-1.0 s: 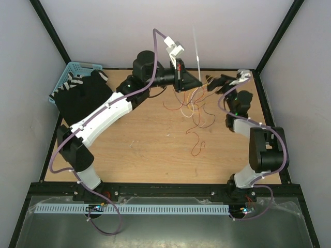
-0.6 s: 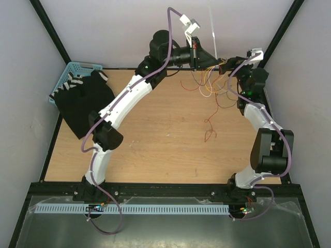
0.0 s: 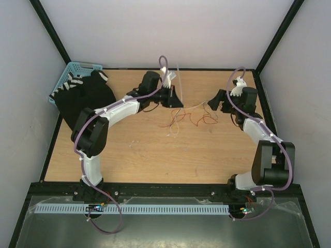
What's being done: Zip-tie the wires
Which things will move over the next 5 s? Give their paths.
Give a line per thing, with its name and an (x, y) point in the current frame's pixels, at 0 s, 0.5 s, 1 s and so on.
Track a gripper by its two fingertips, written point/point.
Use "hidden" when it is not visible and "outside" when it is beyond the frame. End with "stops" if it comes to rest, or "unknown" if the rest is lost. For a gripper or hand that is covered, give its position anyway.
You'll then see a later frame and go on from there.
bundle of colored wires: (190, 116) (185, 120) (182, 119) (178, 116) stops
white zip tie: (180, 86) (169, 100) (159, 105) (151, 104) stops
robot's left gripper: (183, 106)/(183, 106) (173, 118)/(173, 118) (162, 119)/(163, 119) (157, 113)/(158, 113) (150, 109)/(160, 108) (132, 98)/(147, 99) (108, 99)/(127, 99) (100, 101)/(120, 100) (85, 112)/(106, 109) (90, 124)/(107, 122) (95, 115)/(112, 115)
robot's right gripper: (209, 102)/(222, 103) (205, 110)/(217, 111) (206, 113)/(218, 114) (207, 112)/(219, 113) (208, 110)/(221, 111) (212, 118)/(227, 118) (209, 123)/(225, 122) (212, 123)/(228, 122) (211, 117)/(227, 116) stops

